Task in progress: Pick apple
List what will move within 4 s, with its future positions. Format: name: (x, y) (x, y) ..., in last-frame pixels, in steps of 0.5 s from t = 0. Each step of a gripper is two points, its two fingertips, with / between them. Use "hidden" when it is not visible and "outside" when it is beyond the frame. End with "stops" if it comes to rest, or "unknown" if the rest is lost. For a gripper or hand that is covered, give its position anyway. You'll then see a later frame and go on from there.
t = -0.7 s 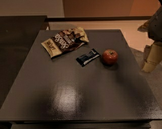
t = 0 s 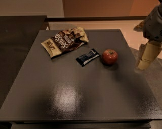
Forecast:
red apple: (110, 57) (110, 57) (110, 57) (110, 57) (110, 57) (110, 57) (109, 56) (109, 51) (110, 38)
robot gripper: (138, 72)/(134, 30) (131, 71)/(128, 32) (124, 70)/(123, 35) (118, 70)/(118, 38) (114, 71)/(114, 41) (110, 69)/(110, 48) (109, 65)/(109, 51) (109, 59)/(109, 46) (110, 47)/(109, 33)

